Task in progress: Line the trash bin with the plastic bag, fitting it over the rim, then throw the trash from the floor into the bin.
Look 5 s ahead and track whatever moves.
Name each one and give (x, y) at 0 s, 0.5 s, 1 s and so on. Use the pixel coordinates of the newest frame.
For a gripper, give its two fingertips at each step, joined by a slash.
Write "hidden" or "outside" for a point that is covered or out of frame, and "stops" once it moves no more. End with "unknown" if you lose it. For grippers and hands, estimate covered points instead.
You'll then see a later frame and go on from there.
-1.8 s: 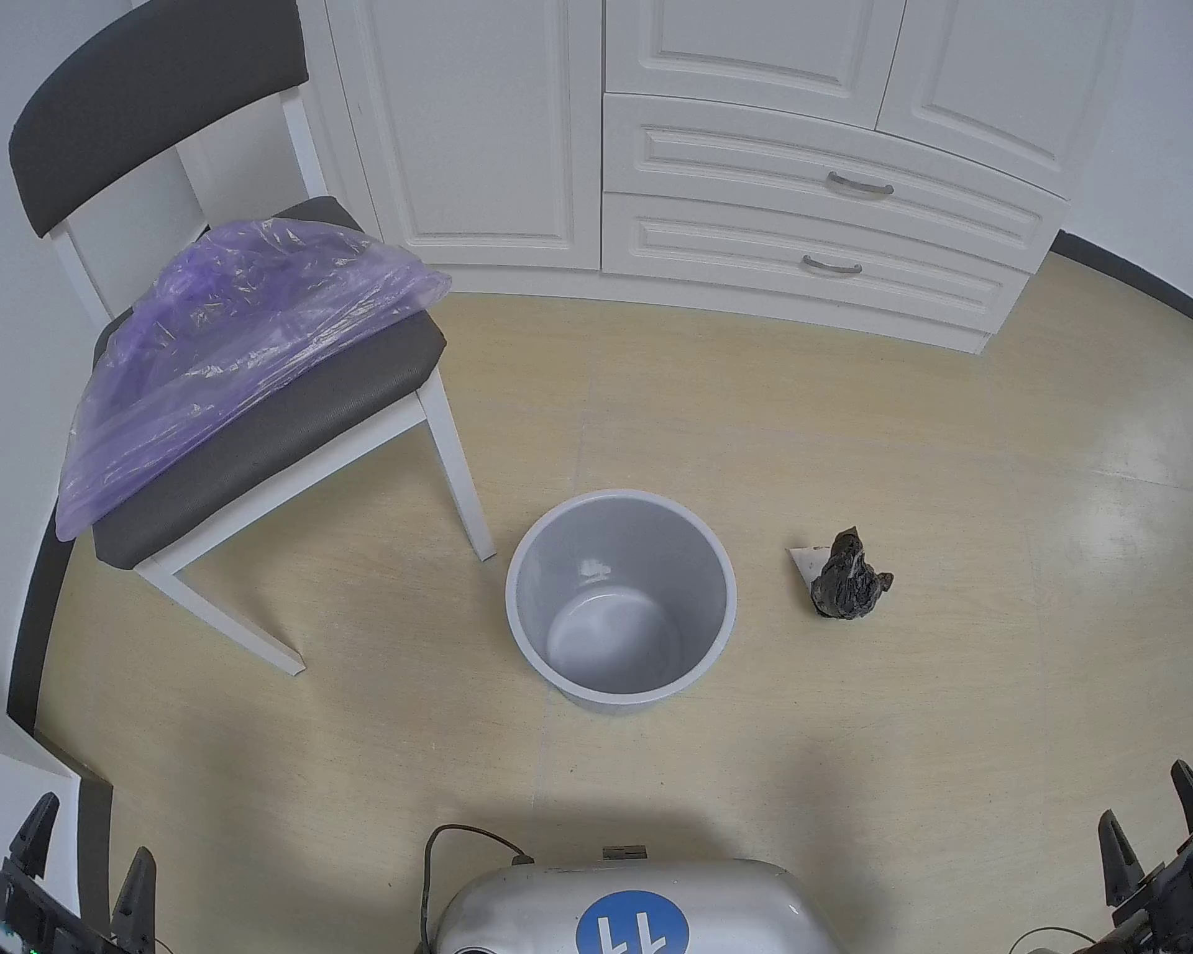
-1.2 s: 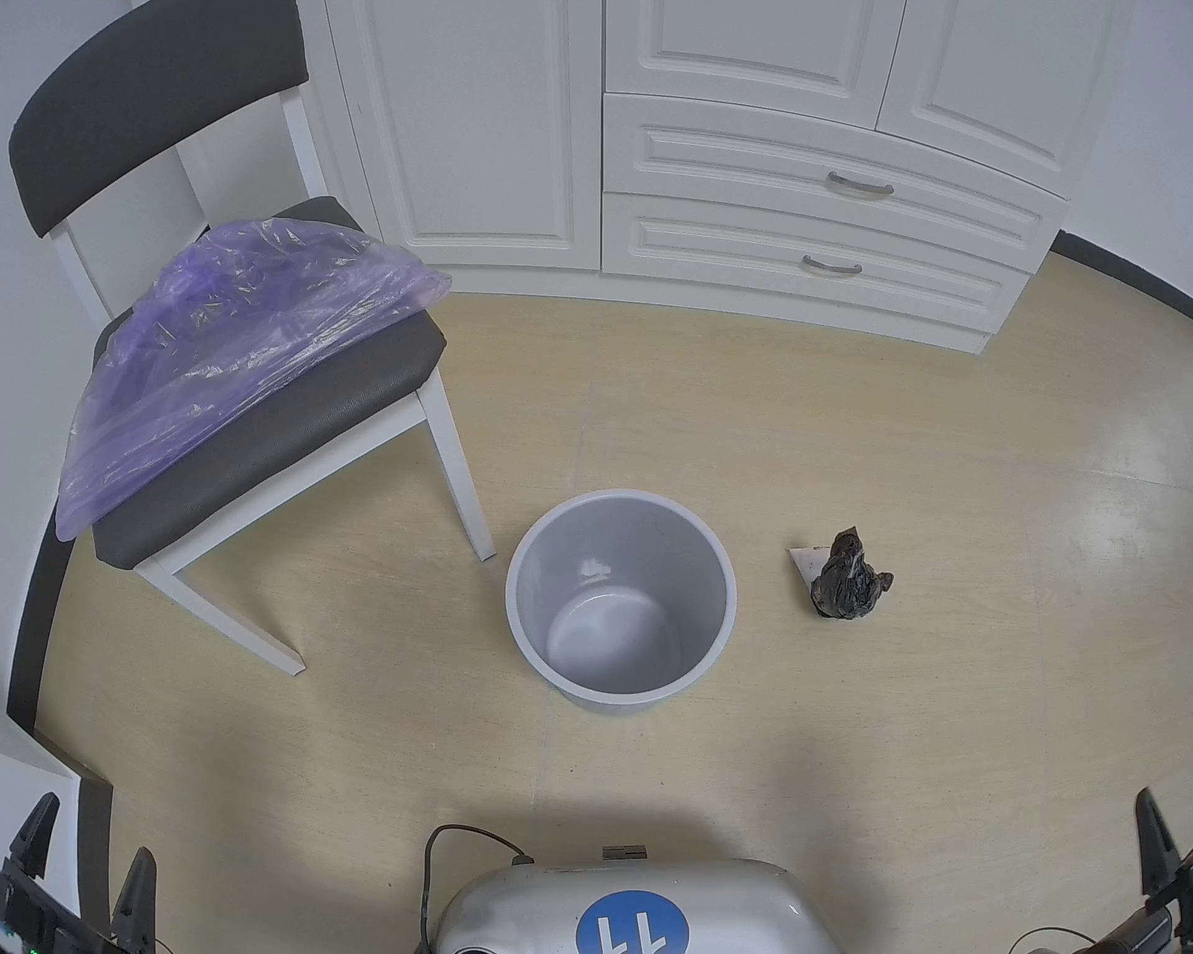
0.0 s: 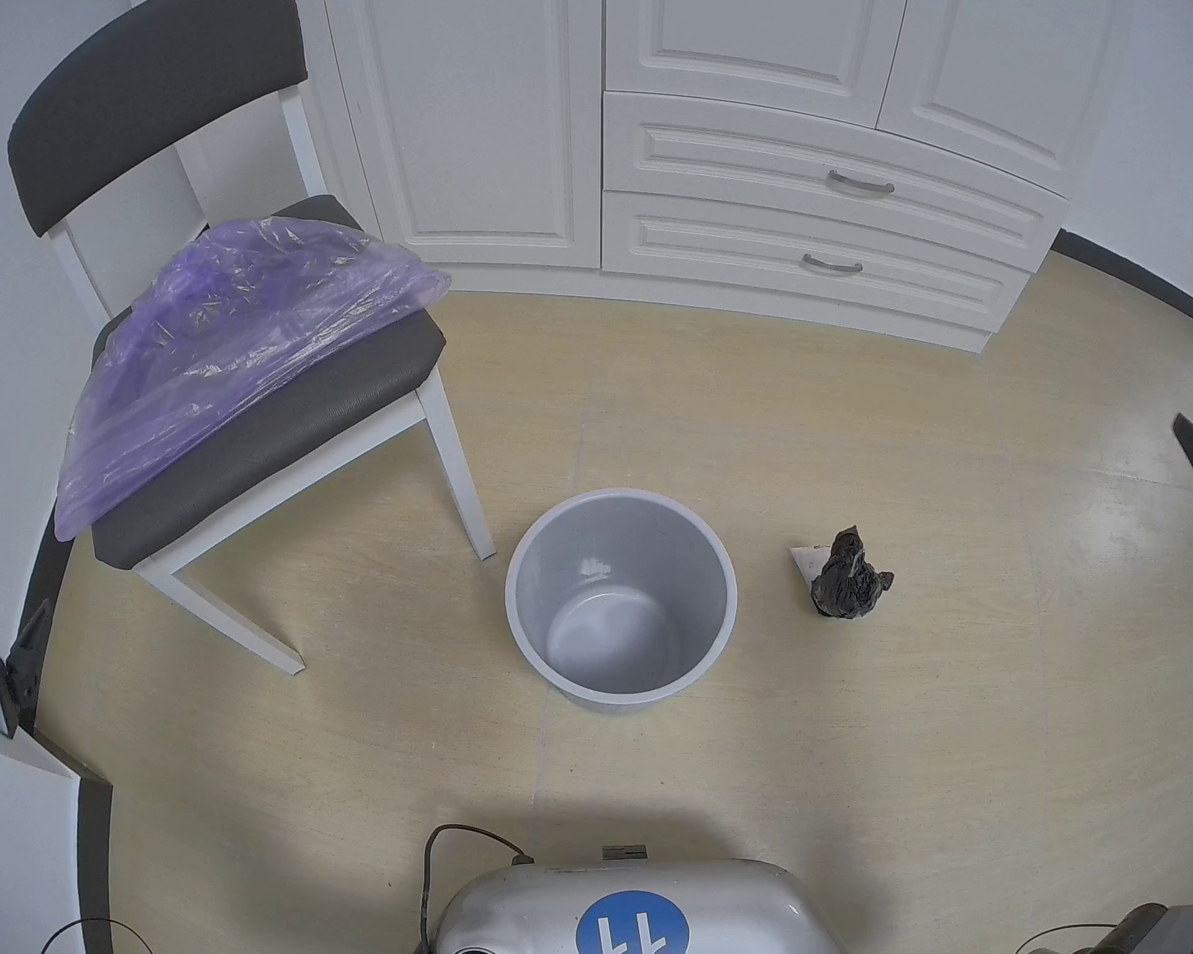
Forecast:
robot's left gripper: outside/(44, 606) outside/(39, 569) outside/(48, 559) outside/(65, 580) outside/(56, 525) (2, 482)/(69, 523) (7, 486)/(75, 527) (8, 486)/(74, 525) outside/(58, 465) (1, 464)/(71, 482) (3, 461)/(73, 478)
robot's right gripper: (1179, 422)/outside (1064, 432)/(1129, 451) (1055, 435)/(1121, 453) (1059, 431)/(1126, 442) (1113, 401)/(1168, 419) (1116, 400)/(1169, 419) (1115, 400)/(1169, 419) (1119, 398)/(1172, 417) (1127, 389)/(1178, 411) (1138, 379)/(1187, 405) (1138, 379)/(1187, 405)

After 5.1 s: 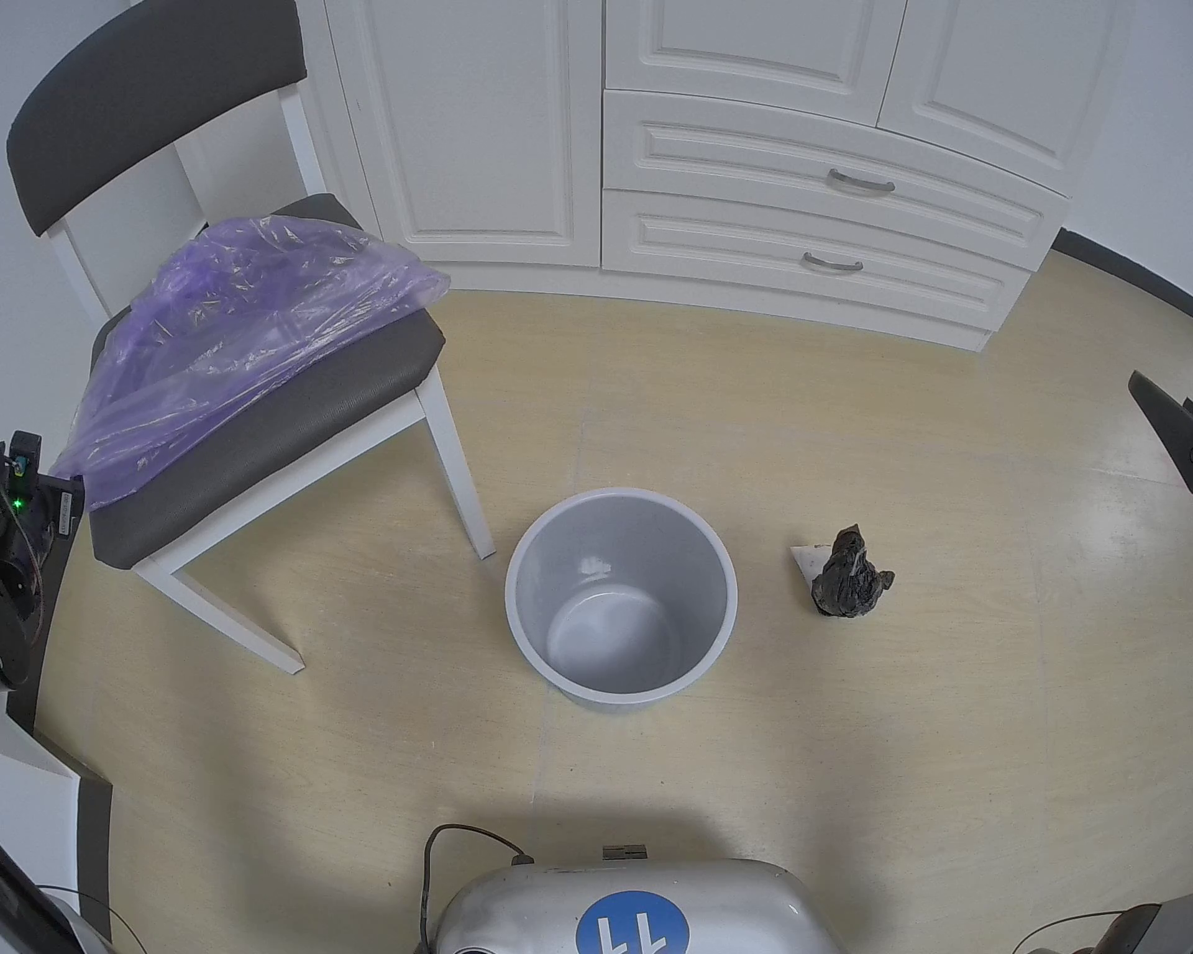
purple plastic bag: (233, 339) (233, 341) (231, 339) (252, 330) (283, 325) (319, 326) (349, 339) (381, 364) (418, 391) (450, 458) (458, 516)
robot's left gripper: (1, 454)/(71, 470) (7, 453)/(78, 469) (43, 459)/(47, 460) (58, 453)/(62, 454) (191, 391)/(196, 391) (261, 333)/(267, 333) (284, 316)/(290, 317) (293, 306)/(300, 306) (289, 290)/(296, 291) (270, 312)/(277, 315) (233, 280)/(239, 282)
robot's right gripper: (1139, 379)/(1187, 405) (1142, 377)/(1190, 403) (1142, 378)/(1190, 404) (1094, 352)/(1153, 377) (981, 407)/(1064, 413) (854, 466)/(958, 455) (767, 534)/(881, 506) (738, 553)/(856, 522) (702, 562)/(823, 531) (696, 577)/(816, 544) (708, 615)/(824, 573)

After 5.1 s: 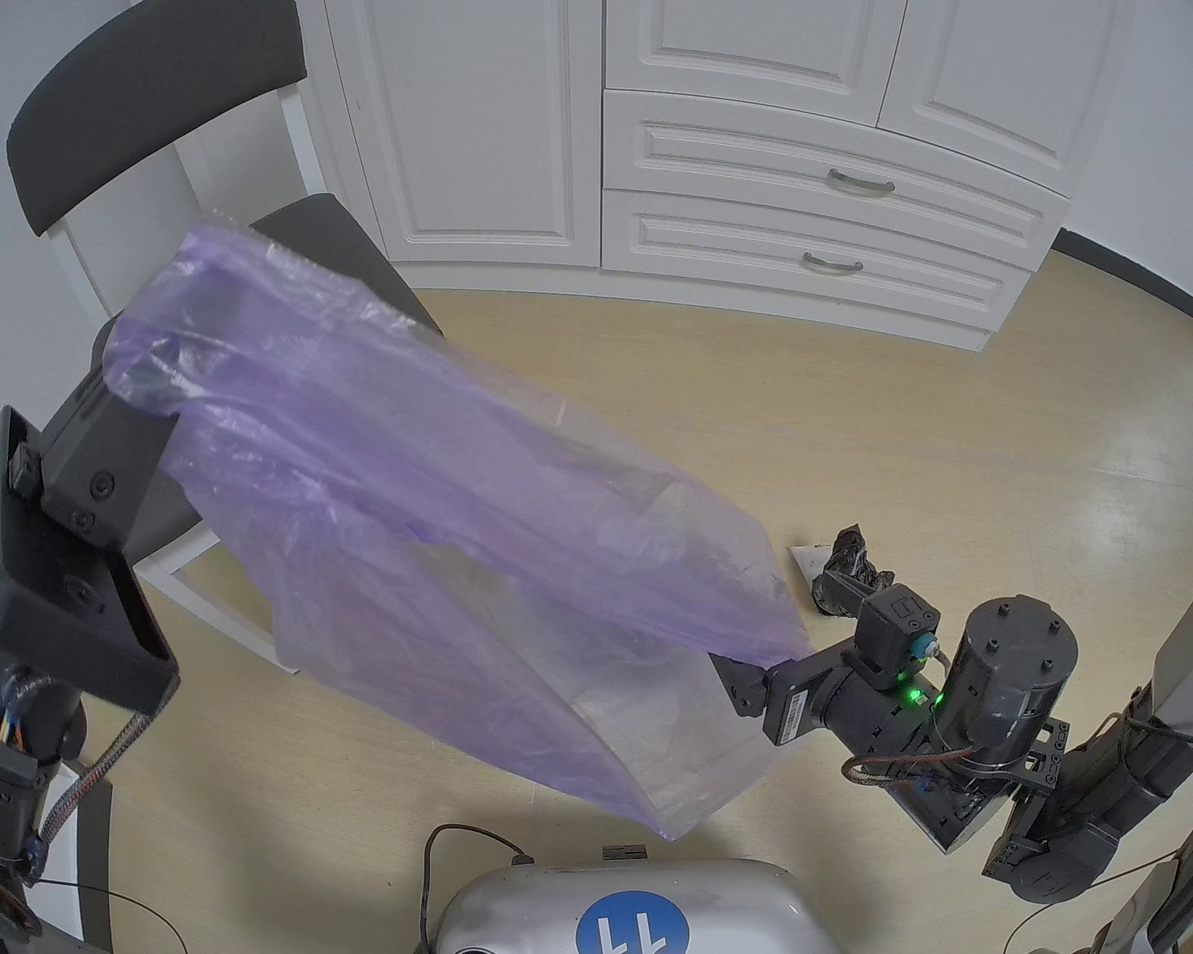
purple plastic bag: (459, 527) (441, 516) (410, 479) (377, 439) (353, 401) (339, 394) (317, 417) (296, 439) (277, 460) (268, 471) (292, 461)
robot's left gripper: (229, 276)/(235, 279) (212, 266)/(218, 268) (166, 239)/(171, 240) (125, 192)/(128, 191) (84, 152)/(86, 149) (53, 125)/(54, 121) (59, 128)/(61, 124) (64, 127)/(66, 123) (75, 131)/(77, 127) (91, 137)/(93, 133) (115, 143)/(118, 139)
robot's right gripper: (711, 622)/(827, 578) (726, 648)/(835, 604) (729, 621)/(832, 599) (704, 560)/(802, 563) (693, 520)/(774, 540) (682, 542)/(762, 555) (649, 579)/(734, 583) (594, 648)/(683, 638) (540, 710)/(634, 689) (511, 731)/(608, 713) (484, 739)/(582, 726)

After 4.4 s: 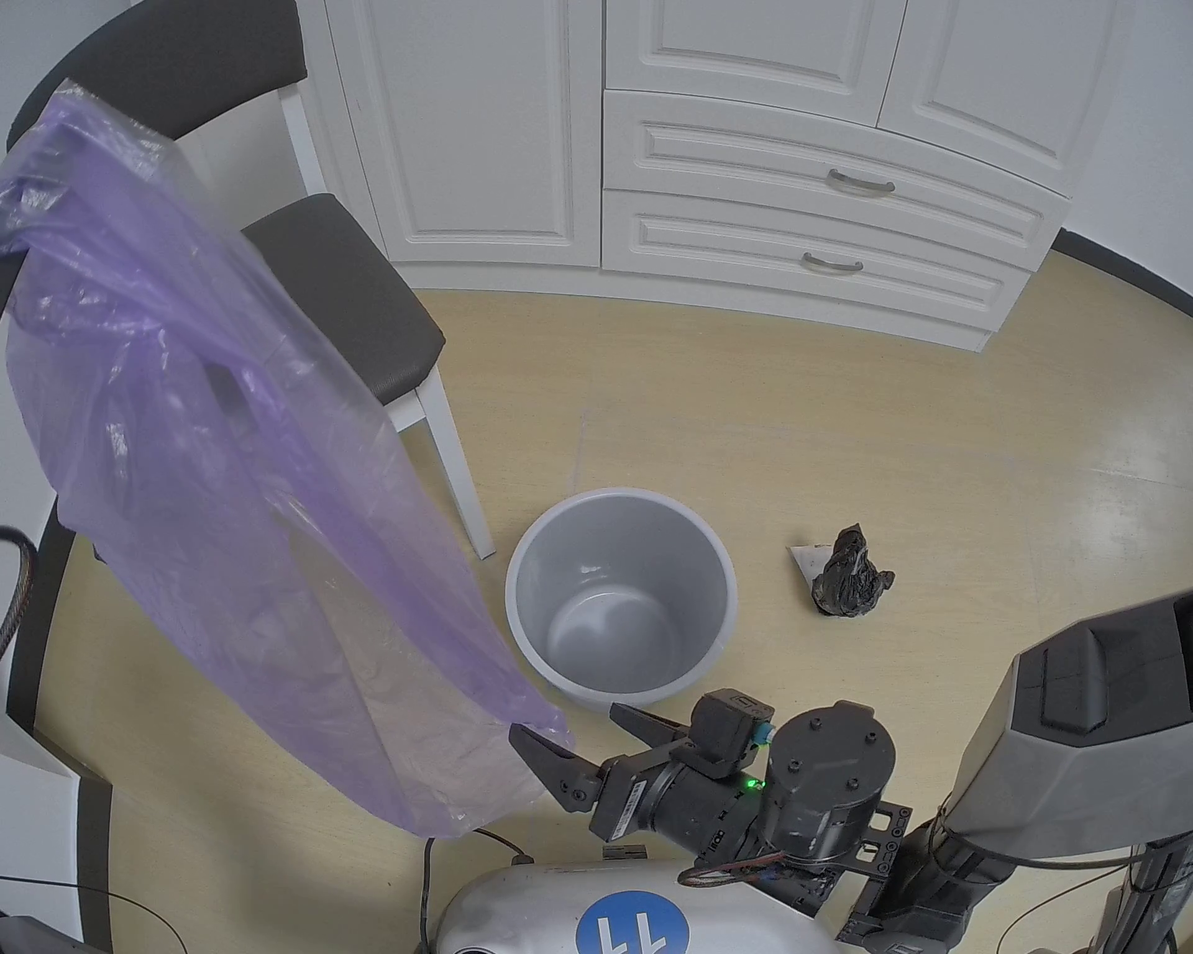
purple plastic bag: (263, 473) (287, 463) (312, 453) (370, 447) (518, 492) (679, 554) (672, 557) (664, 562) (656, 570) (648, 578) (644, 583)
robot's left gripper: (85, 134)/(87, 131) (112, 142)/(116, 138) (120, 148)/(123, 145) (149, 182)/(154, 180) (307, 311)/(315, 312) (440, 466)/(447, 468) (405, 493)/(412, 495) (375, 476)/(382, 478) (358, 468)/(365, 470) (345, 462)/(351, 464) (339, 462)/(345, 464)
robot's right gripper: (520, 728)/(616, 708) (483, 743)/(581, 727) (545, 702)/(563, 701) (649, 602)/(654, 601) (779, 516)/(784, 516) (881, 449)/(886, 449) (924, 483)/(929, 482) (947, 537)/(952, 535) (958, 572)/(963, 569) (966, 589)/(971, 586) (973, 595)/(977, 591)

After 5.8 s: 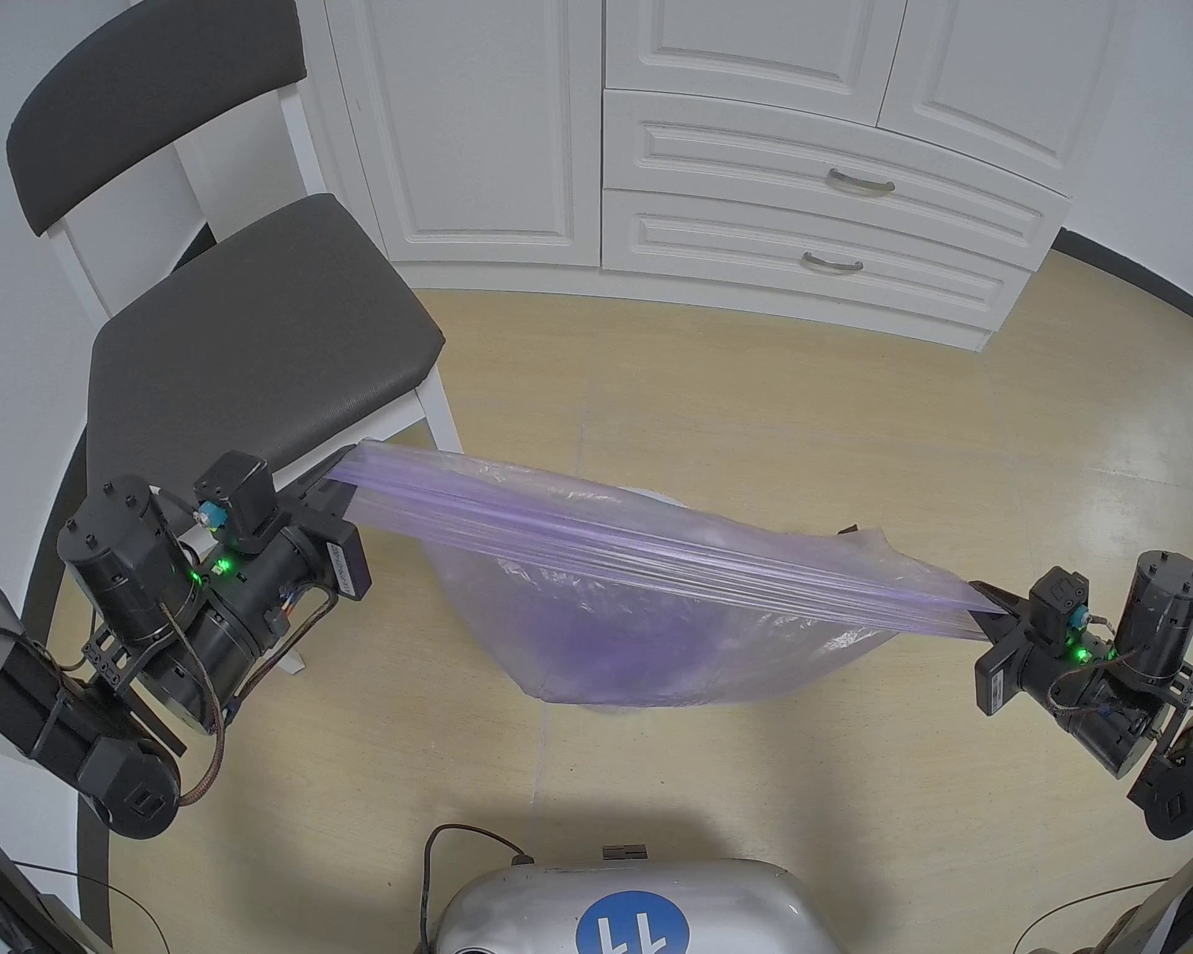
purple plastic bag: (647, 579) (665, 589) (678, 551) (664, 555) (645, 575) (647, 590) (638, 597) (611, 591) (601, 590) (602, 596) (623, 593)
robot's left gripper: (341, 452)/(348, 454) (411, 450)/(418, 452) (537, 404)/(545, 407) (604, 419)/(612, 421) (595, 444)/(603, 446) (603, 459)/(611, 460) (560, 439)/(566, 440) (509, 449)/(515, 450) (501, 444)/(506, 444) (502, 454)/(508, 455) (451, 473)/(456, 474)
robot's right gripper: (976, 593)/(980, 589) (946, 532)/(950, 529) (791, 461)/(797, 460) (707, 483)/(714, 482) (708, 518)/(714, 517) (732, 545)/(737, 544) (738, 548)/(743, 547) (696, 515)/(700, 516) (662, 538)/(666, 539) (707, 560)/(711, 561) (793, 558)/(796, 559)

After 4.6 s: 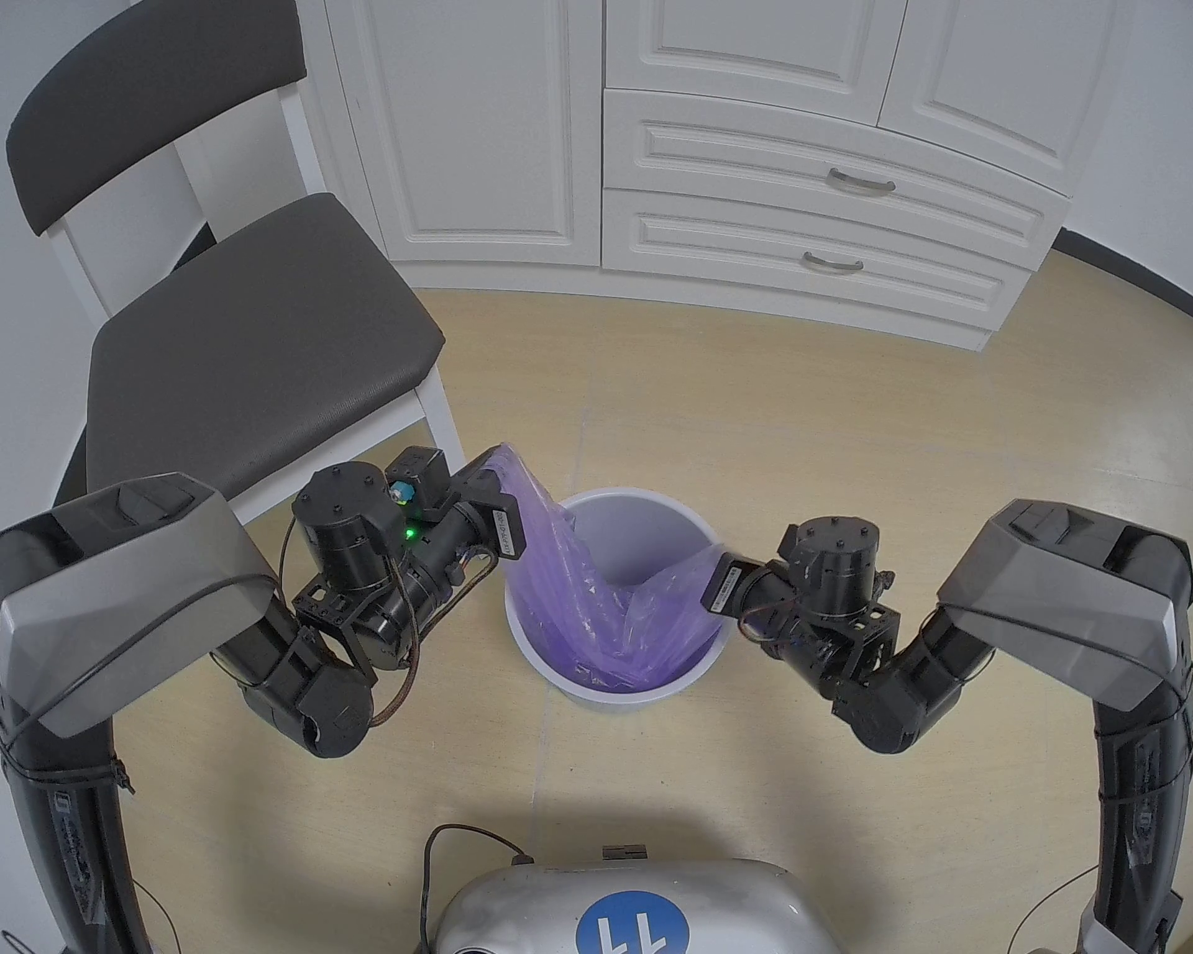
purple plastic bag: (604, 596) (628, 593) (652, 606) (656, 610) (641, 607) (630, 604) (646, 621) (650, 637) (652, 651) (659, 661) (662, 664)
robot's left gripper: (496, 456)/(502, 457) (446, 482)/(451, 483) (461, 517)/(466, 518) (461, 543)/(466, 544) (447, 525)/(451, 526) (459, 510)/(464, 511) (463, 556)/(468, 558) (435, 616)/(439, 618) (428, 637)/(432, 640) (419, 640)/(423, 643) (414, 651)/(417, 654)
robot's right gripper: (720, 554)/(724, 554) (808, 561)/(812, 562) (861, 599)/(865, 598) (875, 619)/(879, 618) (835, 593)/(839, 592) (809, 560)/(813, 559) (831, 614)/(835, 613) (859, 662)/(862, 660) (866, 695)/(869, 692) (881, 722)/(884, 719) (897, 714)/(900, 710)

